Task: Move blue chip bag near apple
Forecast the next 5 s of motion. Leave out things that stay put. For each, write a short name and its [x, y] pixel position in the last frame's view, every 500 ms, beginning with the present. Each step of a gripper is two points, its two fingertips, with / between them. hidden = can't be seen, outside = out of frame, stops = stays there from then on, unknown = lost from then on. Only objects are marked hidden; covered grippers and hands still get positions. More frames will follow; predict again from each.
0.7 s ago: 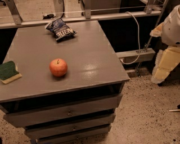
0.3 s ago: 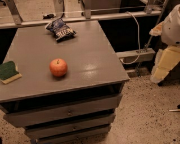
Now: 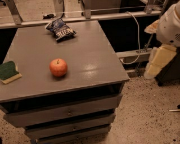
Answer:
robot gripper: [146, 30]/[147, 76] [121, 23]/[119, 62] [105, 20]/[102, 56] [97, 18]/[92, 52] [95, 14]/[87, 46] [92, 12]/[82, 39] [84, 14]/[76, 35] [78, 17]/[71, 36] [73, 20]/[66, 36] [69, 23]/[63, 36] [69, 24]/[66, 33]

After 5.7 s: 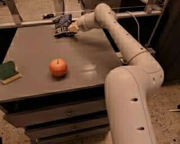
blue chip bag: [64, 26] [67, 26] [69, 30] [72, 37] [74, 43] [76, 49] [75, 52] [74, 54] stops
robot gripper: [69, 26]/[69, 28] [72, 25]/[72, 27] [76, 29]/[76, 31] [80, 35]/[80, 36] [83, 40]/[83, 42] [86, 45]/[86, 47] [86, 47]/[86, 50] [85, 48]/[85, 51] [83, 46]/[85, 56] [86, 36]/[92, 63] [94, 29]/[99, 64]

